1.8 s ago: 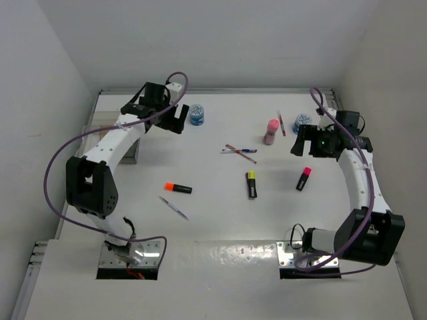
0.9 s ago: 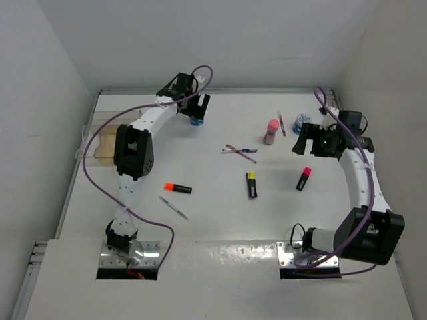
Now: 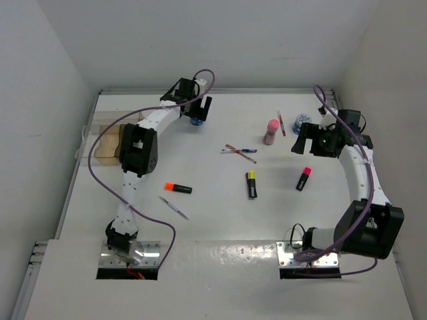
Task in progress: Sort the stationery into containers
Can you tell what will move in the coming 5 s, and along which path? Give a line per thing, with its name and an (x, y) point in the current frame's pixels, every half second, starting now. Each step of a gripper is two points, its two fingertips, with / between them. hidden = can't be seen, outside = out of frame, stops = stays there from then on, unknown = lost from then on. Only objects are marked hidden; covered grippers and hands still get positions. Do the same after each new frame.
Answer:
blue patterned jar: (197, 115) (197, 115) (188, 113) (133, 105) (98, 129) (84, 146) (82, 148) (84, 148) (86, 149) stops
robot's left gripper: (188, 111)/(205, 116) (190, 109)/(204, 114) (189, 111)/(201, 115) (136, 89)/(153, 91) (87, 135)/(105, 133) (70, 141)/(88, 138) (69, 144)/(87, 141) (73, 144)/(90, 141) (77, 147)/(94, 144) (71, 133)/(94, 131) (124, 84)/(144, 94)
robot's right gripper: (293, 149)/(314, 152) (293, 149)/(313, 152) (293, 149)/(313, 152) (289, 147)/(310, 149) (279, 142)/(299, 142) (277, 140)/(297, 140) (277, 141)/(296, 140) (277, 141)/(296, 140) (277, 142)/(296, 141) (277, 143)/(296, 142) (288, 142)/(306, 142)

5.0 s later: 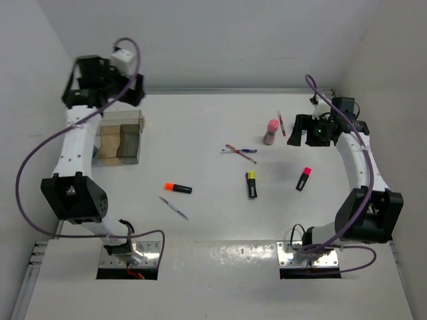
blue patterned jar: (302, 125) (302, 125) (302, 125) (302, 125) (308, 123) (287, 92) (221, 129) (207, 143) (202, 151) stops
robot's left gripper: (124, 84)/(144, 94) (191, 97)/(205, 112) (173, 98)/(190, 109) (171, 105)/(187, 115) (169, 109)/(186, 118) (151, 106)/(169, 112) (122, 108)/(142, 111) (121, 121)/(141, 123) (135, 120)/(153, 124) (185, 124)/(199, 133) (198, 134)/(212, 147)
robot's right gripper: (288, 142)/(306, 143) (303, 132)/(325, 134) (300, 121)/(320, 124) (297, 123)/(313, 125) (301, 124)/(313, 125) (298, 88)/(313, 85) (214, 131)/(223, 122) (201, 154)/(209, 146) (201, 145)/(216, 133) (273, 116)/(293, 115) (286, 124)/(304, 130)

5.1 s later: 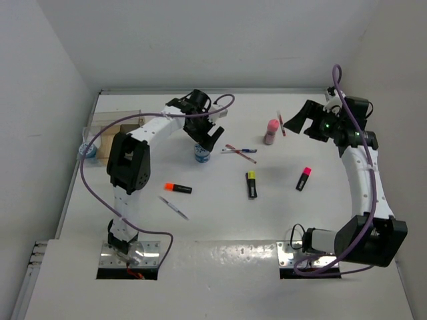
blue patterned jar: (202, 151) (202, 151) (203, 152) (201, 153) (170, 134) (115, 118) (90, 122) (91, 126) (92, 129) (93, 133) (92, 137)
robot's left gripper: (197, 138)/(211, 150) (194, 144)/(208, 156) (199, 143)/(210, 154) (196, 144)/(206, 153) (165, 126)/(177, 134) (103, 108)/(120, 112) (79, 116)/(97, 119) (79, 122)/(96, 124) (82, 125)/(99, 127) (84, 127)/(100, 128) (83, 107)/(105, 110)
robot's right gripper: (286, 124)/(303, 130) (285, 124)/(302, 131) (285, 125)/(302, 132) (285, 125)/(301, 133) (283, 126)/(300, 133) (274, 121)/(290, 127) (268, 118)/(284, 123) (268, 118)/(284, 122) (268, 119)/(285, 123) (268, 119)/(285, 123) (269, 123)/(285, 126)

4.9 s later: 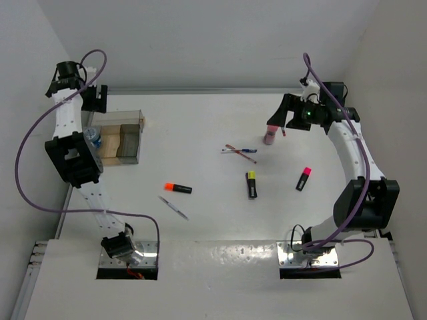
pink-capped tube: (271, 132) (271, 132) (271, 132) (271, 132) (271, 132) (269, 133) (248, 126) (231, 128) (225, 132) (210, 130) (153, 121)
robot's left gripper: (82, 109)/(104, 111) (157, 118)/(169, 132) (171, 140)/(181, 155) (168, 132)/(182, 146) (166, 128)/(180, 140) (166, 129)/(180, 140) (194, 130)/(205, 145) (211, 130)/(222, 147) (218, 136)/(227, 152) (213, 137)/(220, 146) (137, 130)/(149, 133)
robot's right gripper: (269, 122)/(285, 125) (274, 157)/(288, 156) (268, 171)/(286, 169) (264, 134)/(282, 133) (264, 130)/(281, 128) (266, 128)/(273, 127) (250, 115)/(257, 115) (227, 127)/(232, 127) (223, 129)/(227, 130) (219, 129)/(228, 131) (247, 109)/(258, 113)

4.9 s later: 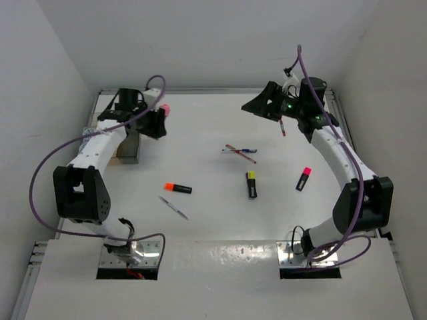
pink-capped tube: (160, 119) (123, 131) (109, 137) (111, 142) (112, 145) stops
orange highlighter: (178, 188) (178, 188) (178, 188) (178, 188) (178, 188) (178, 188) (178, 188) (178, 188) (178, 188) (178, 188) (183, 167)
robot's left gripper: (154, 129)/(165, 132) (107, 133)/(119, 133) (103, 143)/(116, 143) (100, 143)/(115, 143) (108, 125)/(127, 128) (136, 124)/(152, 135) (175, 171)/(176, 187) (151, 149)/(164, 162) (106, 122)/(125, 123) (103, 129)/(121, 128) (107, 130)/(123, 130)
robot's right gripper: (242, 107)/(253, 112) (250, 121)/(262, 124) (252, 122)/(265, 125) (252, 122)/(265, 126) (253, 134)/(266, 137) (249, 173)/(266, 171) (252, 170)/(269, 169) (234, 161)/(244, 155) (187, 184)/(192, 177) (182, 191)/(185, 182) (186, 187)/(188, 183)

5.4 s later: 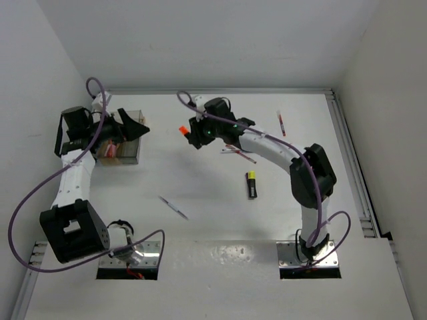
orange highlighter: (190, 137) (180, 131) (178, 132) (162, 126) (141, 124) (129, 137) (133, 147) (135, 148) (135, 148) (135, 148) hidden
yellow highlighter: (252, 185) (252, 185) (252, 185) (252, 185) (252, 185) (252, 185) (252, 185) (253, 185) (255, 183) (250, 163) (233, 125)
robot's left gripper: (136, 129)/(149, 128) (163, 120)/(174, 117) (169, 123)/(178, 119) (175, 128)/(178, 127) (137, 108)/(141, 107) (126, 138)/(130, 138) (120, 130)/(136, 131) (125, 107)/(141, 110) (129, 110)/(145, 113) (156, 123)/(168, 126) (197, 125)/(205, 130)
robot's right gripper: (190, 141)/(193, 139) (180, 132)/(184, 131) (177, 134)/(181, 133) (174, 134)/(177, 132) (197, 137)/(211, 132) (242, 158)/(257, 155) (253, 167)/(266, 165) (246, 179)/(261, 176) (252, 185)/(257, 184) (245, 157)/(249, 156) (226, 119)/(229, 121)

